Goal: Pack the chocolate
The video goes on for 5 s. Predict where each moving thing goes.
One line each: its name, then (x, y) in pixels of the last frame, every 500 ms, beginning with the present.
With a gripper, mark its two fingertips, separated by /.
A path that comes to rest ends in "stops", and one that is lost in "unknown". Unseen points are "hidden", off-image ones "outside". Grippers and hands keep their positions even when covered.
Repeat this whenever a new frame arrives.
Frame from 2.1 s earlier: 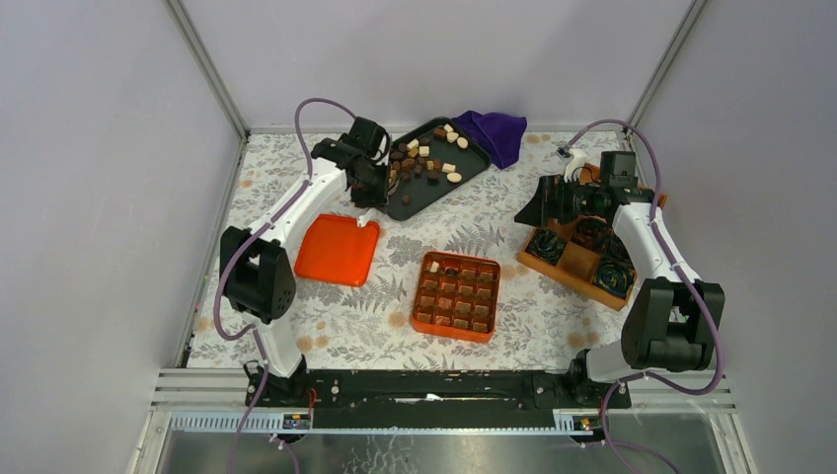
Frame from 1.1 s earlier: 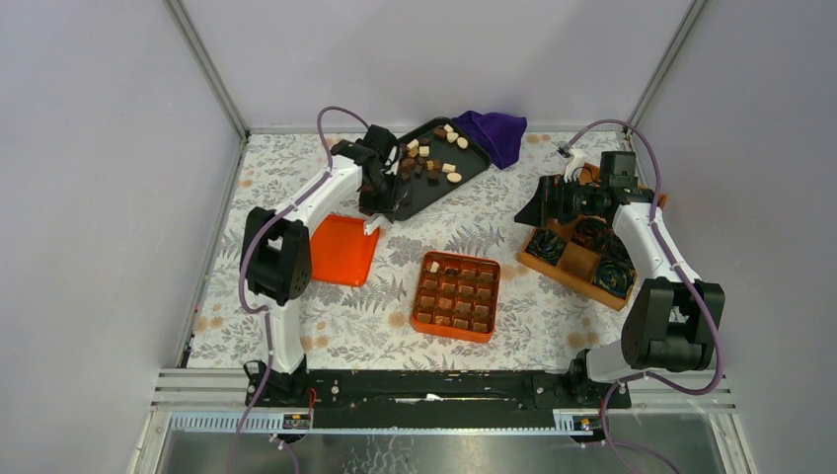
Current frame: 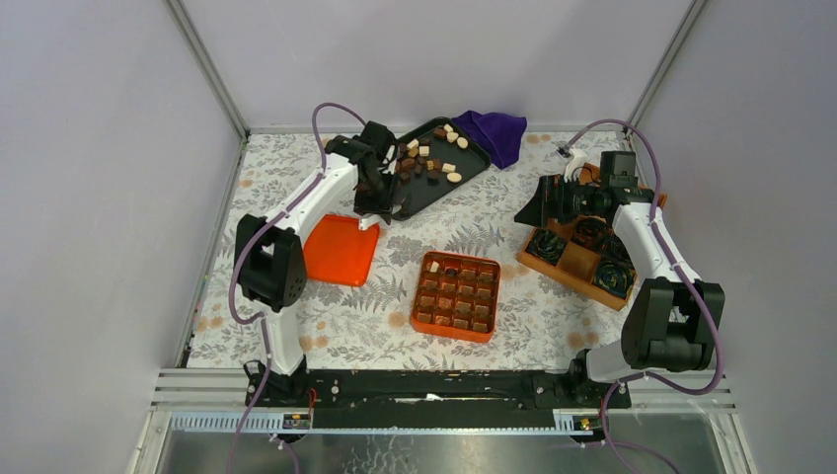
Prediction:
robot's left gripper: (373, 219)/(386, 220) (375, 222)/(387, 224) (377, 220)/(386, 221) (373, 219)/(385, 221) (374, 225)/(384, 226) (380, 214)/(387, 215) (369, 209)/(378, 210) (366, 206)/(377, 206) (368, 206)/(378, 207) (367, 202)/(376, 202) (365, 214)/(375, 215)

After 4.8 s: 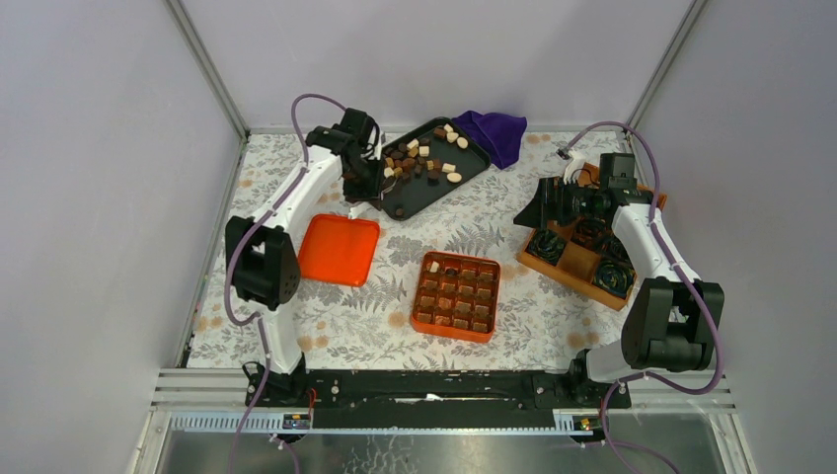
metal tongs with white handle: (373, 198) (377, 215) (383, 234) (396, 254) (402, 259) (403, 256) (409, 252) (414, 252) (418, 255) stops
orange compartment box: (456, 296) (456, 296) (456, 296) (457, 295) (459, 288) (452, 260) (447, 259) (444, 263) stops
robot's left gripper: (366, 205)/(376, 205) (369, 220)/(378, 220) (378, 244)/(387, 246) (393, 267)/(401, 269) (396, 271)/(404, 273) (398, 266)/(406, 269) (404, 260)/(412, 263) (413, 260)/(421, 263) (413, 265)/(421, 267) stops
robot's right gripper: (515, 220)/(535, 215) (497, 243)/(508, 221) (476, 264)/(478, 239) (486, 272)/(487, 256) (488, 257)/(488, 255) (486, 229)/(487, 227) (482, 228)/(483, 226) (478, 240)/(479, 238) (473, 247)/(479, 236) (489, 235)/(499, 222) (492, 235)/(502, 221)

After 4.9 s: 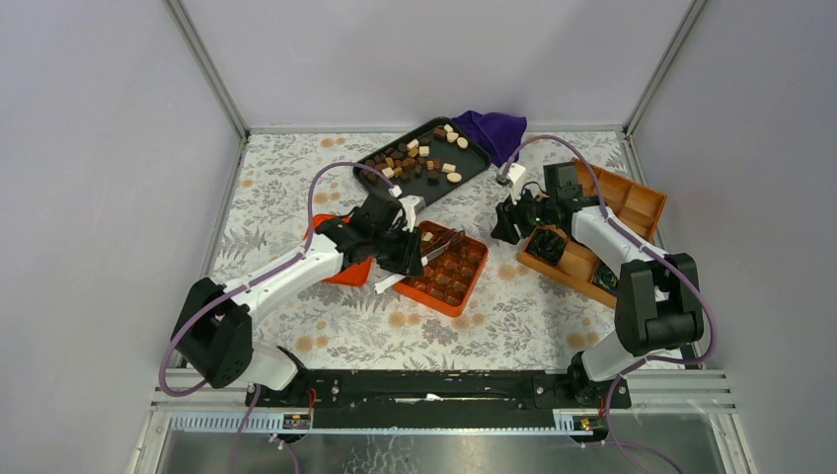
metal tongs with white handle: (420, 261) (421, 256) (421, 247) (389, 189) (385, 194) (387, 194) (391, 192) (387, 193) (381, 194) (392, 209) (417, 246)
robot's left gripper: (414, 270)/(423, 272) (416, 264)/(425, 267) (415, 259)/(425, 261) (384, 197)/(394, 196) (377, 200)/(387, 200) (376, 199)/(388, 199) (377, 196)/(389, 197) (376, 198)/(386, 198) (372, 200)/(382, 200) (380, 211)/(390, 211) (410, 255)/(419, 256)

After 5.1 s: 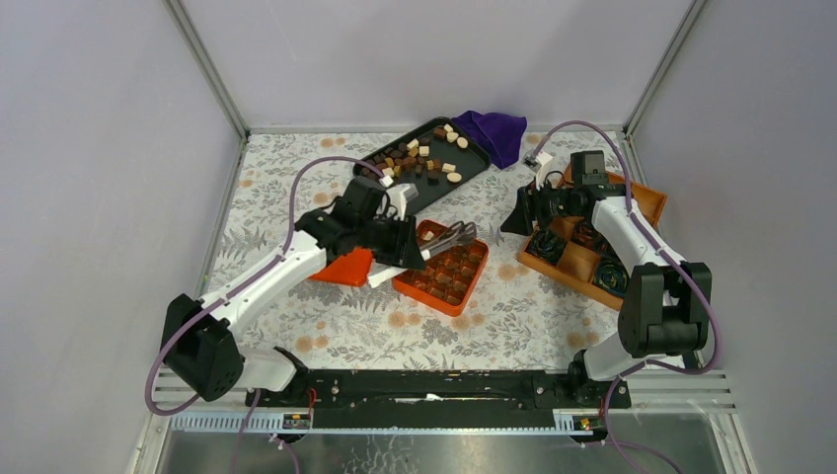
metal tongs with white handle: (422, 254) (433, 263) (434, 267) (438, 265) (423, 244) (408, 224) (395, 203) (388, 190) (388, 188) (393, 180) (394, 180)
robot's left gripper: (417, 264)/(426, 266) (427, 273)/(436, 275) (428, 276)/(437, 278) (429, 273)/(441, 276) (428, 269)/(441, 272) (411, 240)/(424, 242) (377, 207)/(390, 206) (374, 197)/(387, 197) (378, 190)/(390, 189) stops
robot's right gripper: (502, 228)/(513, 218) (501, 232)/(512, 223) (501, 232)/(512, 223) (501, 232)/(512, 223) (501, 232)/(512, 223) (502, 232)/(513, 222) (518, 213)/(549, 206) stops

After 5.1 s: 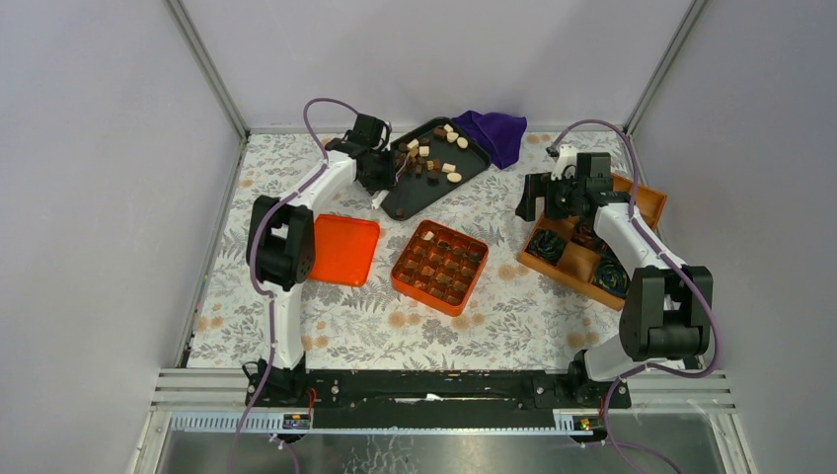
metal tongs with white handle: (394, 181) (387, 187) (388, 216) (388, 245) (388, 264) (387, 267) (387, 266) (391, 248) (394, 214) (398, 183) (403, 181)
robot's left gripper: (384, 188)/(391, 187) (382, 192)/(390, 191) (380, 227)/(387, 227) (387, 259)/(394, 260) (386, 277)/(393, 278) (385, 275)/(393, 277) (385, 273)/(395, 274) (388, 257)/(397, 258) (385, 204)/(394, 204) (392, 188)/(400, 188) (391, 186)/(400, 186)
robot's right gripper: (517, 211)/(548, 207) (512, 218)/(539, 211) (502, 227)/(523, 219) (500, 228)/(519, 219) (500, 228)/(519, 219) (500, 228)/(519, 219) (500, 228)/(519, 219) (500, 228)/(519, 219) (505, 206)/(525, 192) (505, 186)/(527, 172) (504, 194)/(526, 181)

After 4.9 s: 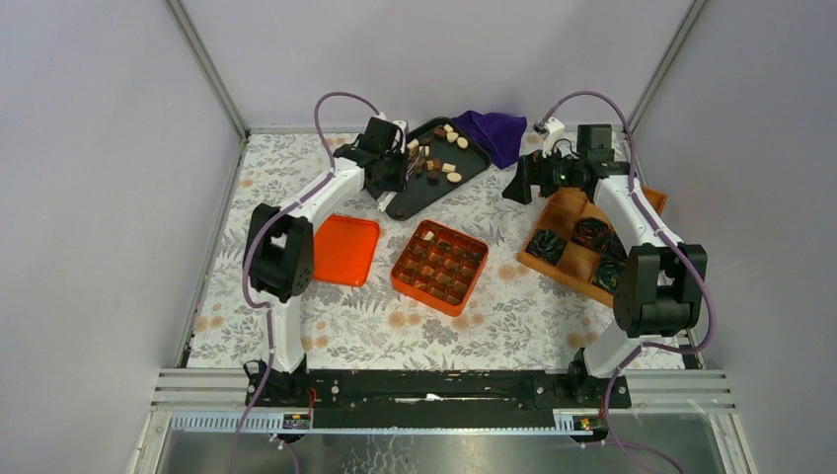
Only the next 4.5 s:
metal tongs with white handle: (403, 181) (403, 185) (404, 184) (399, 188) (387, 206) (381, 224) (375, 242) (374, 257) (380, 264) (381, 250)
orange compartment box: (441, 268) (441, 268) (441, 268) (441, 268) (441, 268) (441, 267) (442, 266) (444, 261) (451, 247) (455, 218)
robot's left gripper: (391, 185)/(400, 185) (389, 189)/(399, 190) (391, 189)/(400, 190) (389, 192)/(396, 193) (380, 214)/(388, 216) (372, 231)/(380, 232) (372, 248)/(379, 250) (372, 265)/(378, 266) (381, 274)/(387, 276) (378, 260)/(384, 263)
robot's right gripper: (504, 193)/(526, 181) (503, 196)/(525, 184) (503, 197)/(525, 186) (499, 205)/(516, 191) (477, 236)/(480, 210) (458, 237)/(462, 222) (458, 237)/(461, 229) (461, 236)/(461, 235) (467, 216)/(467, 214) (473, 179)/(474, 177)

